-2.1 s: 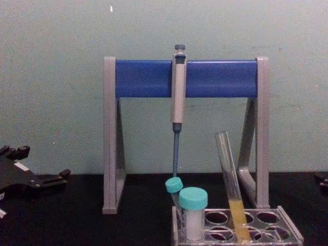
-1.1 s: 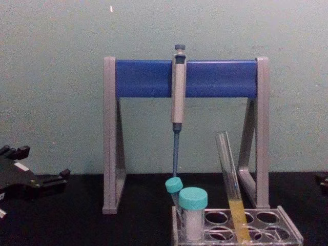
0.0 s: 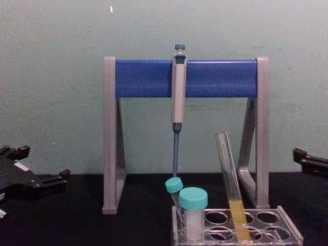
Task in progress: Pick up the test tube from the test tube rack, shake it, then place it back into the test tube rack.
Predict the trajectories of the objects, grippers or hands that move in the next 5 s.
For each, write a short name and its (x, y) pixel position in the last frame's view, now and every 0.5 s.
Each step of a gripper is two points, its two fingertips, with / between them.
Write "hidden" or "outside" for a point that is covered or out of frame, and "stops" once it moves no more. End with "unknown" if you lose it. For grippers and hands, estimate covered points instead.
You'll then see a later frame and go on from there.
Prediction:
glass test tube with yellow liquid: (234, 191) (234, 191) (234, 191) (234, 191) (234, 191) (234, 191) (234, 191) (234, 191) (234, 191) (235, 190) (241, 175)
robot's right gripper: (296, 152)/outside (254, 146)/(286, 120) (223, 153)/(254, 129) (210, 163)/(239, 142) (207, 167)/(236, 149) (208, 170)/(236, 151) (208, 170)/(236, 151) (213, 165)/(230, 154) (220, 162)/(227, 158) (220, 162)/(227, 158) (229, 141)/(236, 137)

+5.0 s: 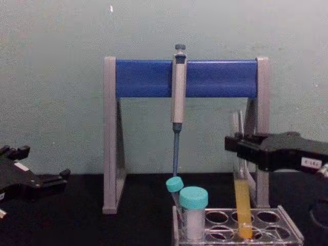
glass test tube with yellow liquid: (241, 175) (247, 138) (256, 115) (246, 118) (276, 126) (286, 115) (275, 112) (260, 119) (278, 130) (289, 132) (274, 133)
robot's right gripper: (229, 141)/(236, 137) (241, 102)/(248, 99) (251, 82)/(259, 79) (240, 84)/(247, 81) (265, 88)/(271, 85) (276, 86)/(284, 80) (262, 71)/(270, 68) (248, 79)/(254, 77) (284, 96)/(289, 93) (286, 100)/(293, 96) (253, 95)/(260, 91)

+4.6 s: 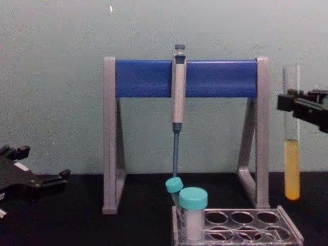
glass test tube with yellow liquid: (292, 133) (270, 132) (248, 132) (271, 131) (280, 116) (267, 122) (254, 128) (253, 132) (249, 141) (244, 155) (240, 167)
robot's right gripper: (280, 99)/(287, 95) (245, 95)/(251, 91) (239, 92)/(245, 90) (280, 102)/(285, 98) (272, 83)/(279, 80) (239, 77)/(245, 75) (246, 91)/(251, 88) (245, 96)/(250, 92) (241, 107)/(247, 104) (235, 122)/(241, 118) (231, 134)/(236, 130)

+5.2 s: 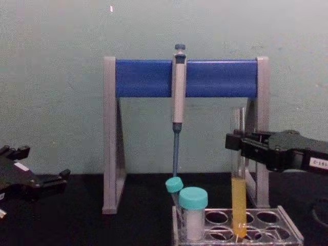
glass test tube with yellow liquid: (238, 172) (236, 181) (235, 187) (235, 189) stops
robot's right gripper: (229, 139)/(234, 135) (225, 149)/(230, 145) (222, 159)/(228, 154) (223, 161)/(228, 157) (223, 161)/(228, 156) (217, 163)/(230, 153) (214, 168)/(235, 150) (215, 162)/(237, 143) (246, 117)/(277, 105) (276, 160)/(311, 149) (278, 173)/(313, 162)

